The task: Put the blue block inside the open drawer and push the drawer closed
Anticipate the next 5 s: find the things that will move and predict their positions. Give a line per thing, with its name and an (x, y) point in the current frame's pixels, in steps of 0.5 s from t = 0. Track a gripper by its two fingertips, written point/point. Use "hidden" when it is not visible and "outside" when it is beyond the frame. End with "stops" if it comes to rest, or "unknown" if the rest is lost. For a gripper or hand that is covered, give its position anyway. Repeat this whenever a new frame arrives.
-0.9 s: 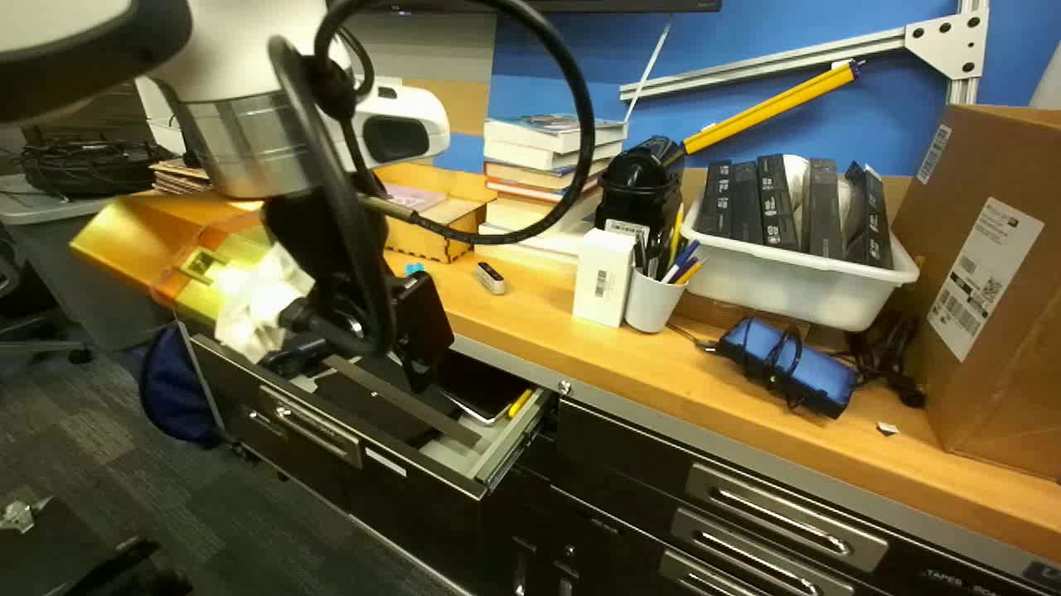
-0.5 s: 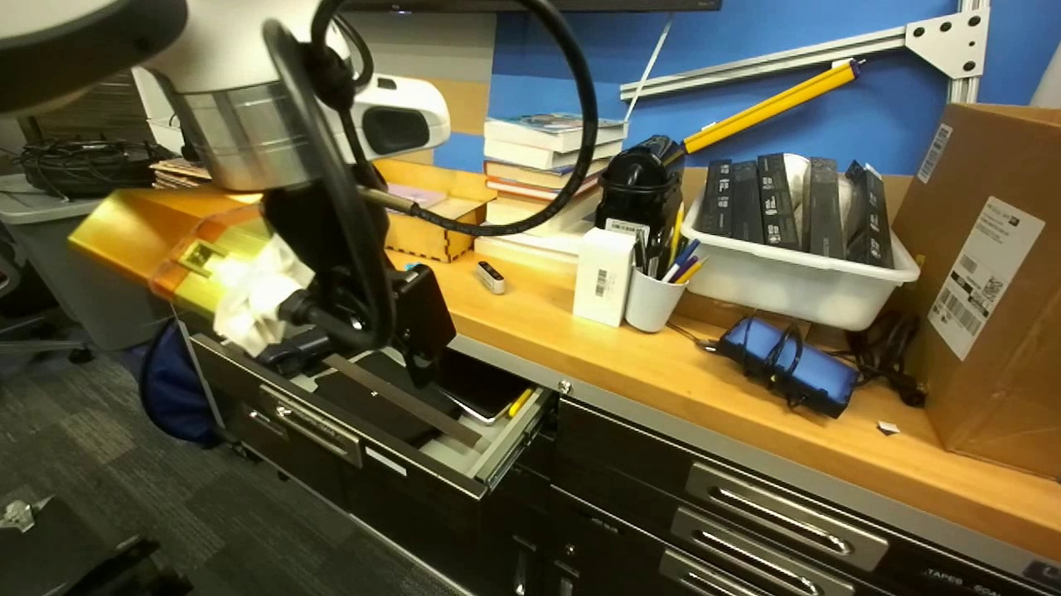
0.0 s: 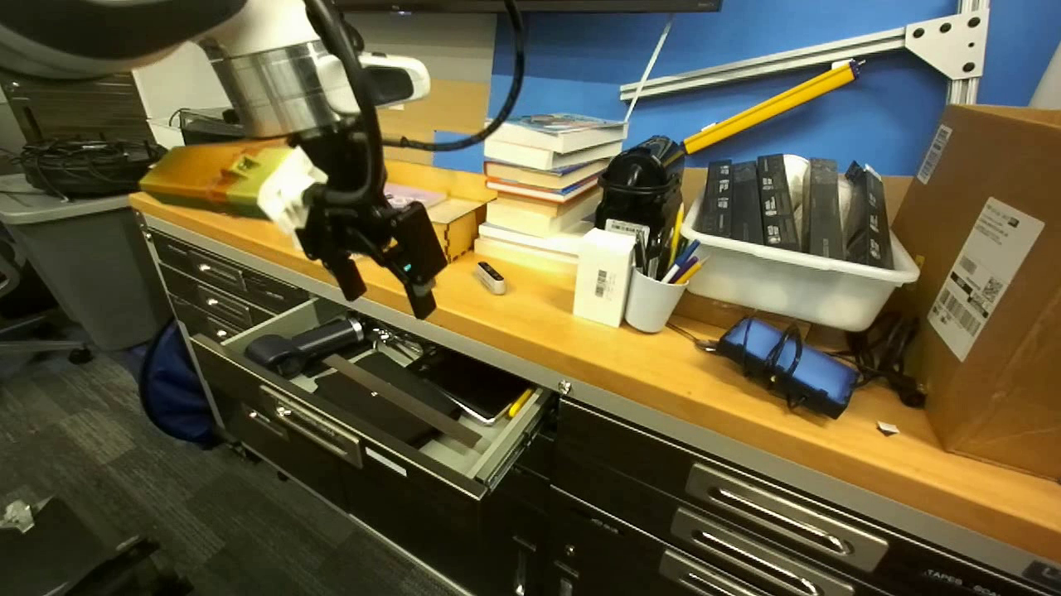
blue block: (416, 276) (416, 276) (416, 276) (416, 277) (409, 281) (386, 320) (368, 387) (368, 387) (368, 387) hidden hidden
black drawer with metal handle: (371, 406) (371, 406) (371, 406) (371, 406) (371, 406) (371, 406) (371, 406) (371, 406) (371, 406) (396, 395) (420, 384)
gripper: (425, 314)/(360, 299) (427, 264)/(376, 261) (431, 288)/(384, 284) (443, 279)/(401, 275) (423, 288)/(405, 285) (395, 327)/(375, 325) (377, 366)/(347, 362) (387, 392)/(337, 381) (365, 457)/(318, 435) (370, 444)/(331, 426) (408, 394)/(386, 374)

